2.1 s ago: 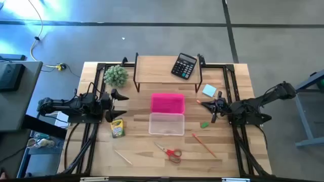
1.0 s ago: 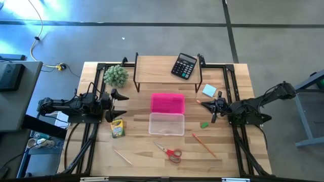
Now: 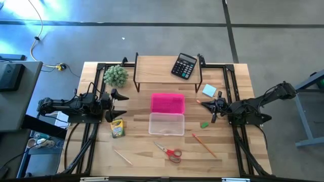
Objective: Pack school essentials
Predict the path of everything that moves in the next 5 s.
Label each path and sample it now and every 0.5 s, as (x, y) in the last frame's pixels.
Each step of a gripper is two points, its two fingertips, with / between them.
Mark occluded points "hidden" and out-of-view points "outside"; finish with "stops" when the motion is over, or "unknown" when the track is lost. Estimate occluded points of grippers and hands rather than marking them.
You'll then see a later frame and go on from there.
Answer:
robot's left gripper: (129, 100)/(127, 112) (129, 100)/(127, 112) (129, 100)/(127, 112) (129, 100)/(127, 112) (129, 98)/(128, 109) (126, 91)/(128, 101) (124, 89)/(130, 97) (124, 95)/(132, 102) (121, 108)/(132, 111) (114, 119)/(126, 120) (109, 128)/(122, 127)

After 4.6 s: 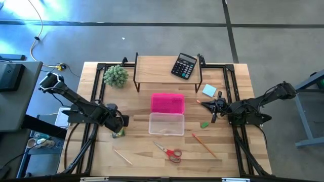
yellow crayon box: (117, 128) (117, 128) (117, 128) (117, 128) (118, 128) (119, 127) (123, 126) (132, 123) (149, 116) (155, 117) (159, 121)
robot's left gripper: (112, 121)/(125, 122) (109, 128)/(122, 127) (111, 130)/(123, 128) (111, 130)/(124, 129) (113, 129)/(124, 128) (114, 127)/(124, 128) (118, 125)/(127, 127) (128, 120)/(135, 127) (146, 111)/(149, 121) (157, 115)/(158, 126) (159, 117)/(159, 127)

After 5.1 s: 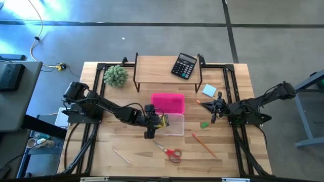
robot's left gripper: (159, 117)/(159, 127) (159, 117)/(159, 128) (159, 115)/(160, 128) (161, 115)/(161, 129) (155, 119)/(155, 134) (155, 121)/(155, 136) (156, 118)/(157, 132) (156, 114)/(158, 128) (158, 109)/(160, 123) stops
robot's right gripper: (201, 104)/(201, 104) (201, 104)/(201, 104) (201, 104)/(201, 104) (201, 104)/(201, 104) (201, 104)/(201, 104) (201, 104)/(201, 104) (201, 104)/(201, 104) (201, 106)/(201, 106) (201, 107)/(201, 107) (202, 103)/(203, 101) (208, 104)/(211, 101)

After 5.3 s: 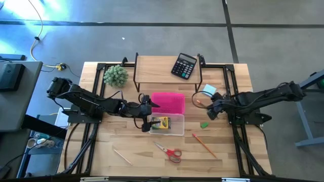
dark pencil with orange eraser: (208, 110) (208, 110) (208, 110) (208, 110) (207, 110) (207, 111) (206, 111) (203, 112) (192, 110) (177, 115) (169, 124)
robot's left gripper: (160, 108)/(161, 122) (160, 108)/(161, 121) (160, 108)/(161, 121) (160, 108)/(161, 121) (160, 108)/(161, 121) (160, 108)/(161, 121) (160, 108)/(161, 121) (159, 108)/(159, 122) (153, 109)/(155, 122) (145, 111)/(147, 124) (144, 110)/(146, 123)
robot's right gripper: (208, 109)/(211, 106) (207, 112)/(210, 108) (206, 110)/(209, 107) (207, 111)/(209, 109) (208, 111)/(208, 110) (208, 111)/(208, 111) (207, 111)/(207, 111) (203, 114)/(203, 114) (192, 110)/(192, 110) (176, 115)/(176, 115) (169, 127)/(169, 127)

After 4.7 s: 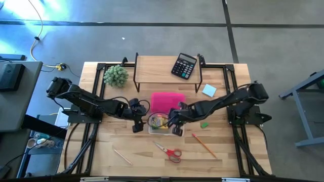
dark pencil with orange eraser: (171, 120) (167, 127) (167, 129) (166, 130) stops
robot's left gripper: (144, 110)/(146, 123) (144, 111)/(146, 123) (144, 111)/(146, 123) (144, 111)/(146, 124) (144, 119)/(144, 132) (140, 132)/(137, 146) (134, 141)/(130, 156) (132, 148)/(127, 163) (131, 150)/(126, 165) (131, 153)/(126, 167) (130, 154)/(126, 165)
robot's right gripper: (172, 121)/(172, 121) (168, 128)/(168, 128) (169, 131)/(169, 130) (168, 132)/(168, 128) (169, 127)/(169, 124) (174, 120)/(174, 116) (176, 118)/(176, 113) (175, 113)/(176, 109) (174, 111)/(175, 107) stops

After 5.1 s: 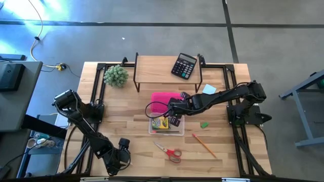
white pencil: (123, 157) (123, 157) (123, 157) (123, 157) (123, 157) (124, 157) (130, 154) (138, 150) (148, 141) (158, 132) (164, 127)
robot's left gripper: (130, 155)/(126, 165) (129, 156)/(126, 164) (130, 158)/(127, 164) (129, 160)/(128, 163) (128, 162)/(128, 162) (128, 162)/(128, 162) (133, 160)/(133, 160) (144, 152)/(144, 152) (160, 138)/(160, 138) (169, 129)/(169, 129) (169, 129)/(169, 129)
robot's right gripper: (172, 111)/(174, 107) (172, 111)/(174, 107) (172, 111)/(174, 107) (172, 111)/(174, 107) (172, 111)/(174, 107) (172, 111)/(174, 107) (172, 111)/(174, 107) (174, 108)/(176, 104) (176, 104)/(178, 100) (177, 104)/(179, 100) (179, 104)/(181, 100)

